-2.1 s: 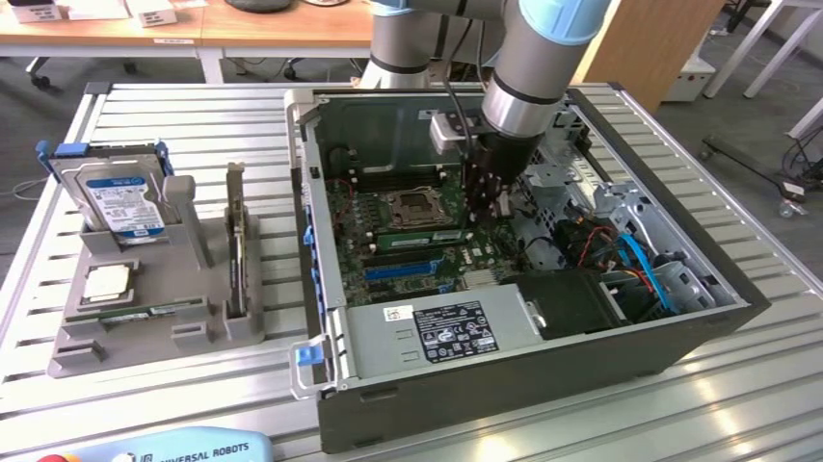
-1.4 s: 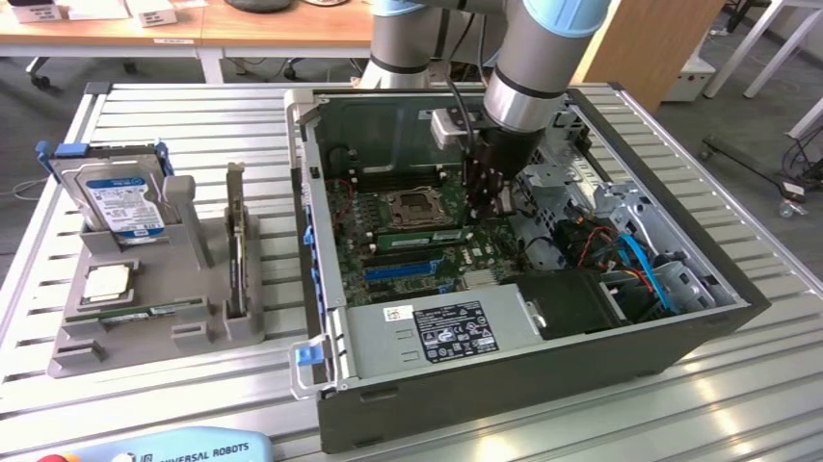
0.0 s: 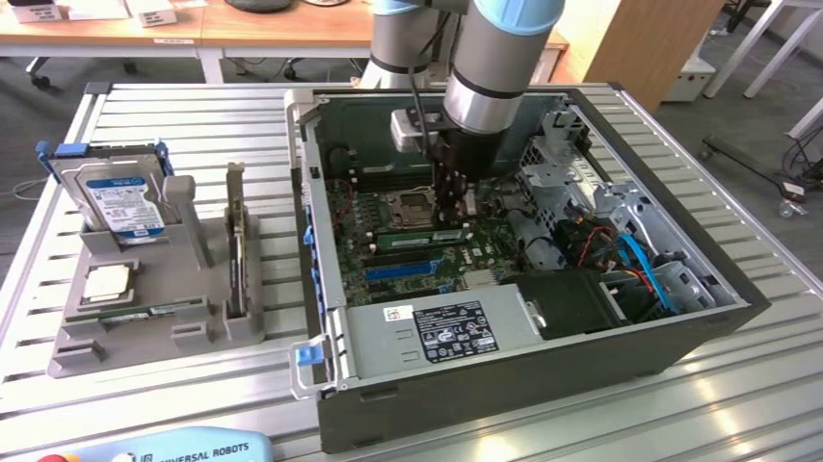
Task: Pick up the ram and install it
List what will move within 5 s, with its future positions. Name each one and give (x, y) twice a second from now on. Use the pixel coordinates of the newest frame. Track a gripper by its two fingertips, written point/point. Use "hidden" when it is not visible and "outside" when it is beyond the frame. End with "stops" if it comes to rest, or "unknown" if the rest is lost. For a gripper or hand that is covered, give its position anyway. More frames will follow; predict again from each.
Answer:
gripper: (440, 224)/(440, 225) (429, 225)/(429, 226) (418, 226)/(419, 226) (409, 227)/(409, 227) (404, 228)/(404, 229) stops

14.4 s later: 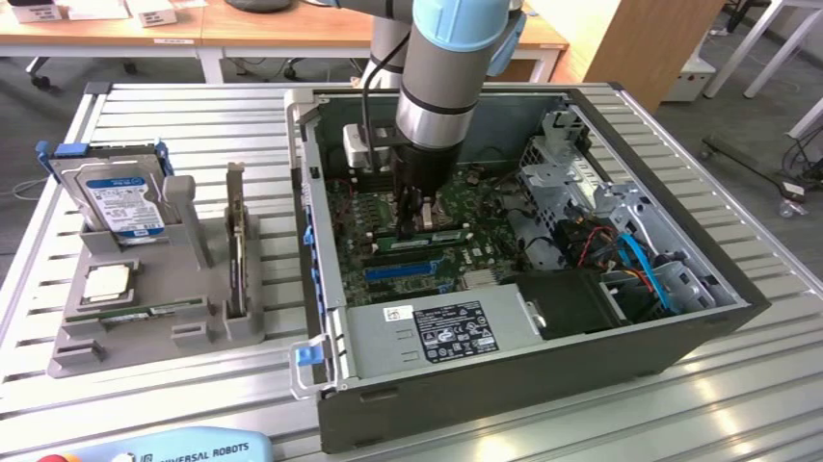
gripper: (403, 237)/(403, 237) (403, 236)/(403, 237) (404, 233)/(404, 234) (405, 228)/(405, 228) (406, 224)/(406, 224) (406, 221)/(406, 221) (406, 221)/(406, 221) (410, 220)/(410, 220) (419, 219)/(419, 219) (426, 219)/(426, 219) (433, 218)/(433, 218)

